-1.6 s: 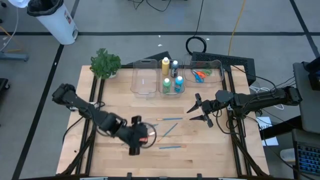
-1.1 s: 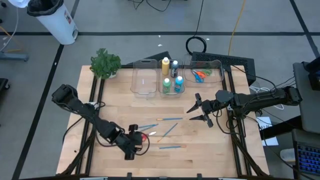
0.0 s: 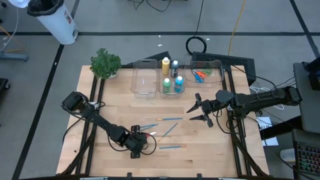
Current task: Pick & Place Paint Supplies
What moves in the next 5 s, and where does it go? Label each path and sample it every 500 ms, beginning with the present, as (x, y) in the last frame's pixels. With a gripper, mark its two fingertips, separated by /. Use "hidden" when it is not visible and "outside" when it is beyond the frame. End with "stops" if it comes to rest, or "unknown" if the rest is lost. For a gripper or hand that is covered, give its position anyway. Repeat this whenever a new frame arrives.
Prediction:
red scissors: (147, 136) (149, 137) (155, 136) (167, 129) (171, 116) (167, 110) (167, 107) (167, 105) (167, 105) (168, 105) (174, 102)
robot's left gripper: (143, 140)/(143, 147) (142, 142)/(142, 143) (148, 144)/(148, 144) (164, 131)/(164, 131) (171, 122)/(171, 122) (164, 113)/(164, 113) (163, 110)/(163, 110) (164, 109)/(164, 109) (164, 110)/(164, 110) (165, 109)/(165, 110) (163, 111)/(165, 117)
robot's right gripper: (190, 119)/(187, 113) (190, 119)/(187, 113) (190, 119)/(187, 113) (187, 120)/(185, 114) (181, 125)/(178, 119) (171, 113)/(170, 103) (169, 112)/(168, 102) (165, 109)/(166, 101) (166, 108)/(166, 104) (166, 107)/(166, 106) (172, 102)/(172, 102)

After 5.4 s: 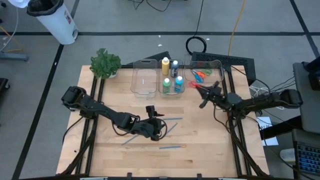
red scissors: (198, 87) (200, 76) (198, 76) (195, 78) (191, 80) stops
blue paintbrush: (170, 119) (170, 119) (170, 119) (170, 119) (170, 119) (170, 119) (170, 119) (170, 119) (169, 117) (168, 115) (161, 109)
robot's left gripper: (165, 114)/(166, 123) (166, 112)/(167, 120) (166, 112)/(168, 121) (166, 112)/(168, 121) (166, 112)/(168, 121) (157, 113)/(159, 120) (158, 116)/(159, 121) (159, 118)/(159, 122) (159, 120)/(159, 120) (160, 118)/(160, 119) (154, 110)/(154, 111)
robot's right gripper: (196, 86)/(196, 86) (198, 75)/(198, 75) (197, 72)/(199, 71) (193, 74)/(198, 70) (182, 111)/(182, 104) (184, 122)/(183, 116) stops

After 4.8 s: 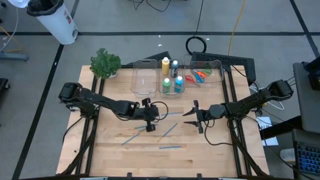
blue paintbrush: (167, 114) (151, 101) (142, 80) (141, 75) (148, 88) (154, 100) (143, 122) (139, 129) (141, 127) (146, 116) (141, 94)
robot's left gripper: (159, 115)/(159, 115) (145, 103)/(145, 103) (137, 86)/(137, 86) (137, 83)/(137, 83) (145, 88)/(145, 88) (152, 106)/(152, 106) (137, 130)/(137, 130) (137, 129)/(137, 129) (138, 129)/(138, 129) (146, 117)/(146, 117) (138, 91)/(138, 91)

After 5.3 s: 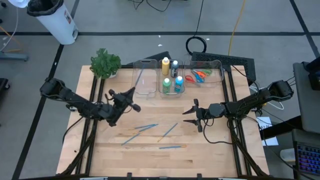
blue paintbrush: (138, 80) (142, 76) (143, 76) (143, 75) (144, 82) (145, 87) (147, 89) stops
robot's left gripper: (135, 88)/(135, 88) (139, 85)/(139, 85) (139, 85)/(139, 85) (139, 86)/(139, 86) (139, 86)/(139, 86) (140, 86)/(140, 86) (142, 86)/(144, 88) (154, 104)/(155, 112) (144, 122)/(144, 130) (135, 125)/(135, 132) (130, 126)/(131, 133)

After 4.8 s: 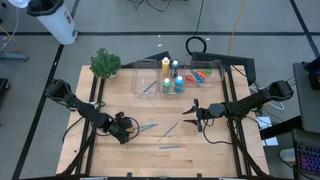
blue paintbrush: (143, 127) (143, 127) (143, 127) (141, 125) (145, 125) (152, 126) (157, 121) (151, 116) (144, 125) (141, 132) (141, 132)
robot's left gripper: (131, 125)/(132, 132) (129, 125)/(131, 132) (129, 127)/(130, 129) (130, 128)/(130, 128) (135, 128)/(135, 128) (142, 128)/(142, 128) (148, 121)/(148, 121) (145, 112)/(145, 112) (136, 133)/(136, 133) stops

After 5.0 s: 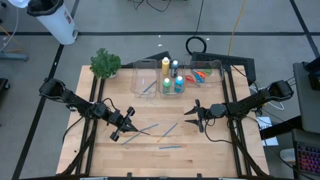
blue paintbrush: (141, 132) (143, 130) (144, 127) (146, 122) (148, 116) (148, 110) (148, 102) (146, 92) (144, 82) (145, 77) (145, 74)
robot's left gripper: (137, 131)/(137, 131) (139, 129)/(139, 129) (139, 127)/(139, 127) (141, 123)/(141, 123) (142, 118)/(142, 118) (142, 114)/(142, 114) (143, 108)/(143, 108) (140, 100)/(140, 100) (138, 88)/(138, 88) (140, 84)/(140, 84) (139, 84)/(139, 84)

